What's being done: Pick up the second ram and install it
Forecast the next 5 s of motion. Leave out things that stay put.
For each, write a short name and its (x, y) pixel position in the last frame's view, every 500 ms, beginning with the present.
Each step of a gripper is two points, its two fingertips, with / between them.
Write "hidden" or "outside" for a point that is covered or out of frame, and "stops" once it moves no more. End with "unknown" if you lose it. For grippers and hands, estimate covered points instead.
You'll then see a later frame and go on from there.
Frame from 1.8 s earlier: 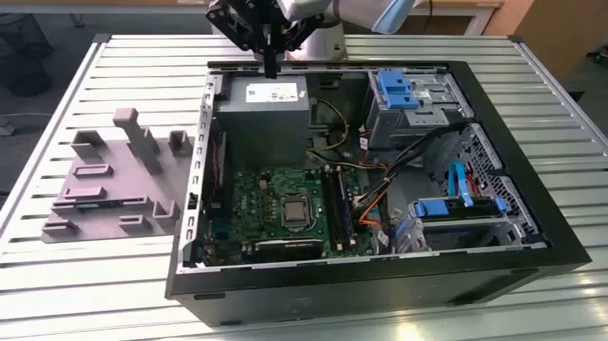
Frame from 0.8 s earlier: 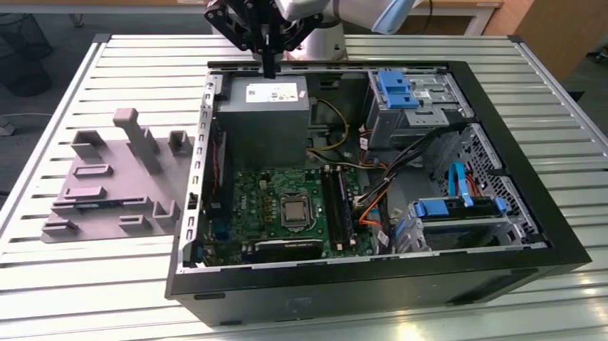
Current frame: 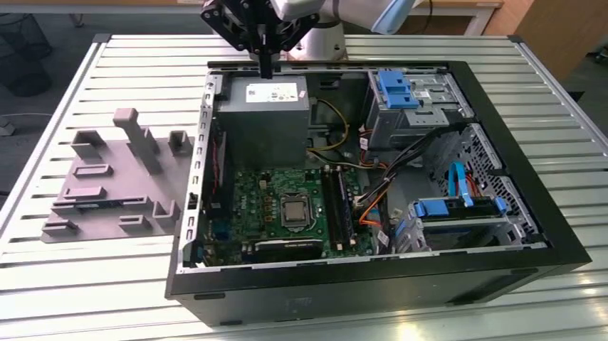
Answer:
gripper: (267, 85)/(266, 85) (264, 85)/(264, 85) (262, 85)/(261, 85) (259, 85)/(259, 85) (256, 85)/(255, 85) (252, 86)/(251, 86) (246, 86)/(246, 86) (239, 87)/(239, 87) (234, 88)/(234, 88) (228, 88)/(228, 88) (221, 89)/(220, 89)

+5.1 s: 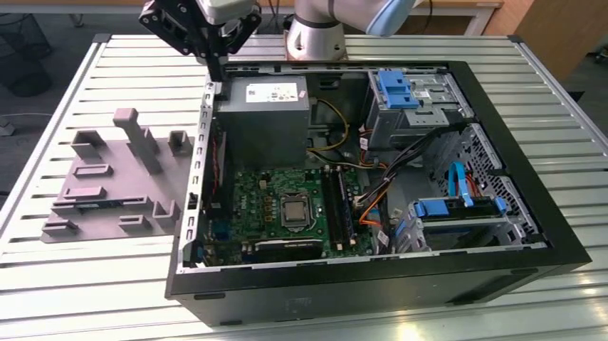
gripper: (219, 89)/(219, 89) (214, 89)/(213, 89) (202, 93)/(202, 93) (189, 95)/(189, 95) (171, 96)/(171, 96) (153, 97)/(153, 97) (134, 98)/(134, 98) (127, 99)/(127, 99) (125, 99)/(125, 99) (122, 99)/(122, 99) (111, 101)/(111, 101)

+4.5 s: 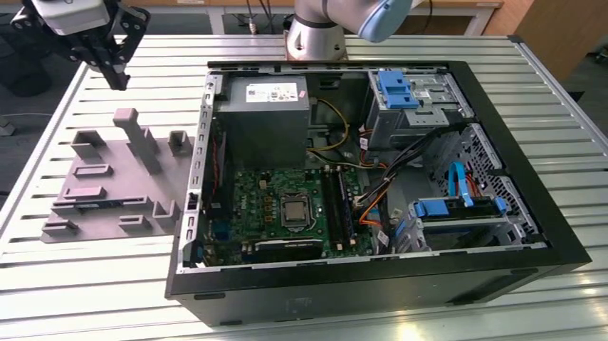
gripper: (122, 99)/(122, 99) (111, 101)/(111, 101) (97, 103)/(97, 103) (88, 108)/(88, 108) (76, 115)/(76, 115) (68, 120)/(68, 120) (59, 123)/(59, 123) (48, 124)/(48, 124) (41, 125)/(41, 125) stops

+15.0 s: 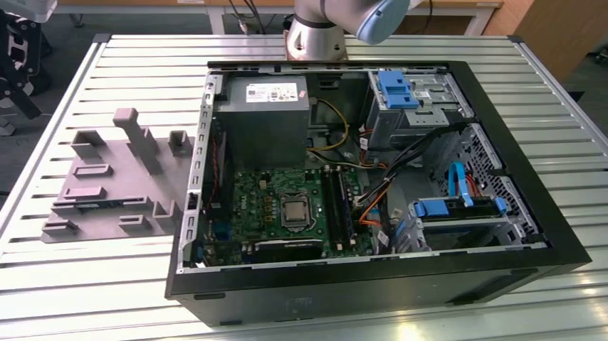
gripper: (34, 130)/(34, 130) (34, 130)/(34, 130) (34, 130)/(33, 131) (34, 131)/(33, 132) (34, 132)/(34, 133) (35, 134)/(35, 135) (35, 136)/(35, 137) (39, 132)/(30, 145) (39, 135)/(28, 152) (42, 139)/(32, 156) (42, 143)/(33, 160)

